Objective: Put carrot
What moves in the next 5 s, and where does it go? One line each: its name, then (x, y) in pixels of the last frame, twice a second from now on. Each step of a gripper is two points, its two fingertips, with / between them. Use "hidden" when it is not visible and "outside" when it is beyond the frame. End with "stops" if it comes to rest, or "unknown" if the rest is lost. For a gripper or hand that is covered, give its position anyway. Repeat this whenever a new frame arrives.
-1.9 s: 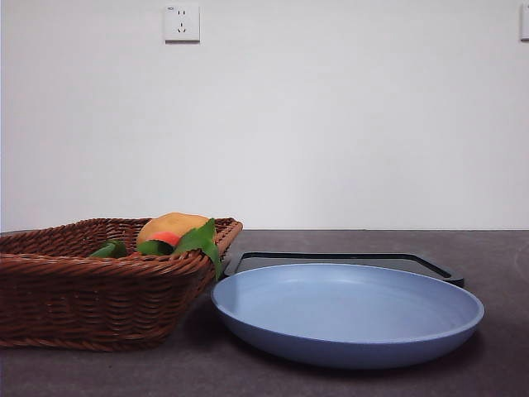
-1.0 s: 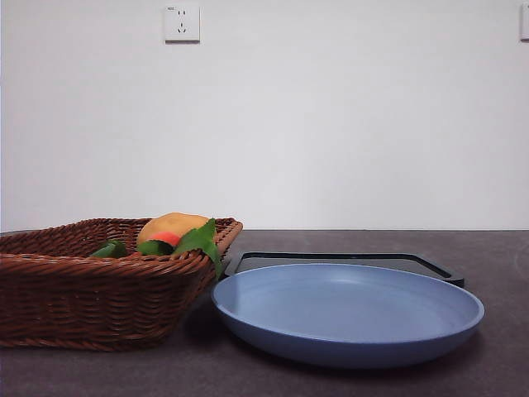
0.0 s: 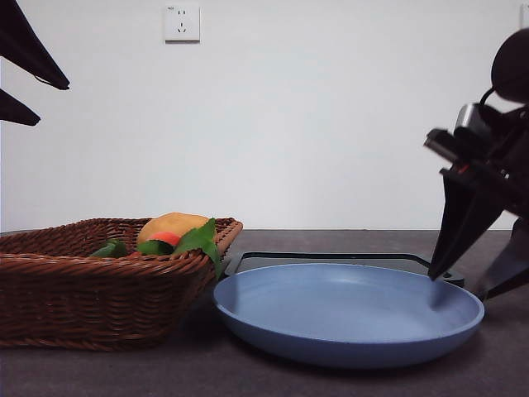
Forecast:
blue plate: (349, 314) (354, 308) (410, 239) (412, 214) (412, 214) (409, 214) (377, 224) (372, 227) (370, 264) (332, 254) (332, 256)
carrot with green leaves: (169, 246) (169, 246) (169, 246) (164, 248) (150, 226) (157, 106) (300, 120) (319, 194) (335, 247) (317, 244) (320, 245)
left gripper: (68, 86)/(39, 121) (73, 83)/(36, 127) (135, 161)/(81, 212) (168, 223)/(115, 258) (164, 216)/(124, 235) (181, 79)/(137, 97) (343, 76)/(293, 97) (368, 169)/(304, 179) (279, 33)/(229, 74) outside outside
right gripper: (431, 278)/(482, 299) (453, 308)/(464, 311) (519, 226)/(527, 233) (522, 202)/(527, 209) (522, 203)/(527, 210) (519, 203)/(527, 210) (485, 211)/(495, 219) (481, 215)/(492, 222) (471, 254)/(480, 259) (405, 249)/(416, 254) (402, 222)/(421, 231)

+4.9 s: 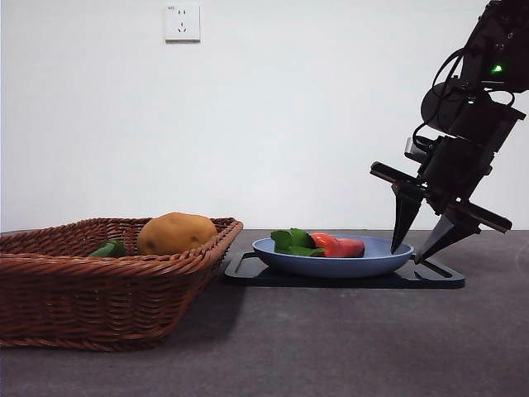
right gripper: (393, 252)/(416, 263) (425, 146)/(435, 150) (446, 57)/(450, 60) (467, 62)/(471, 66) (476, 79)/(480, 84) (476, 79)/(480, 84) (476, 79)/(480, 84) (477, 80)/(481, 85) outside outside outside

